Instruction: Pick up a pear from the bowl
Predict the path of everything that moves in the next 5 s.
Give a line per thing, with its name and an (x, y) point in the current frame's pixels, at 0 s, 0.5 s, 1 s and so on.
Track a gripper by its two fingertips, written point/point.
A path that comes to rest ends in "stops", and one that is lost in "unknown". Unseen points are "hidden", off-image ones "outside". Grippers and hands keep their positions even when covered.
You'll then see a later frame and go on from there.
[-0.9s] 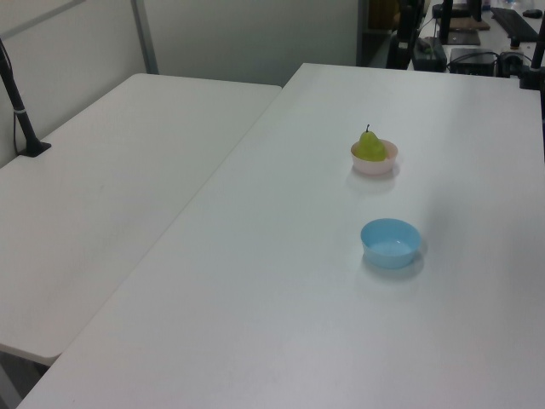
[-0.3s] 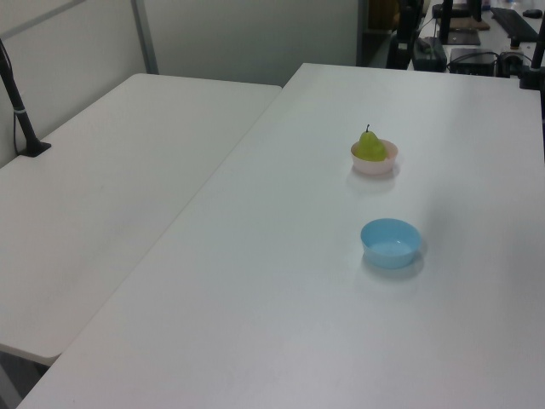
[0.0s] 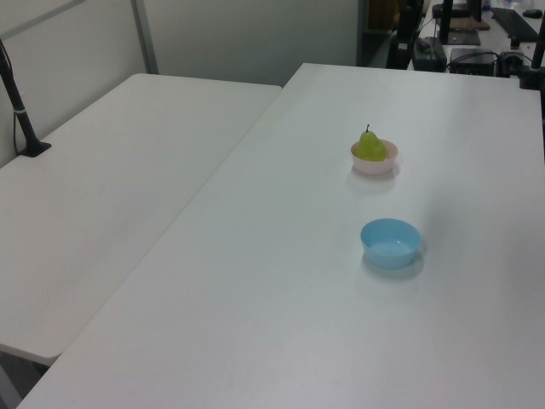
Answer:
green pear: (370, 147) (370, 147) (370, 147) (370, 147) (370, 147) (370, 147) (370, 149) (370, 144) (375, 101) (389, 79) (415, 72)
gripper: (408, 49)/(401, 61) (405, 51)/(406, 64) (390, 58)/(389, 74) (366, 91)/(364, 109) (366, 119)/(364, 137) (365, 135)/(361, 152) (367, 144)/(364, 154) (367, 139)/(364, 150) (373, 92)/(370, 102) (386, 69)/(382, 78) (416, 65)/(414, 73)

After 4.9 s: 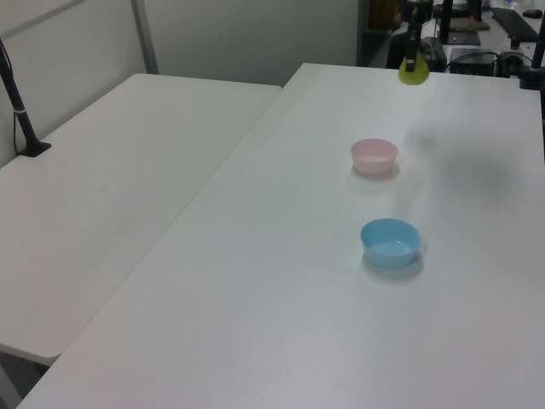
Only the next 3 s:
green pear: (414, 70) (423, 85) (415, 101) (412, 109) stops
gripper: (412, 64)/(411, 72) (420, 81)/(418, 88) (413, 100)/(409, 107) (411, 99)/(405, 110) (404, 65)/(398, 79) (411, 29)/(407, 41) (406, 43)/(400, 55)

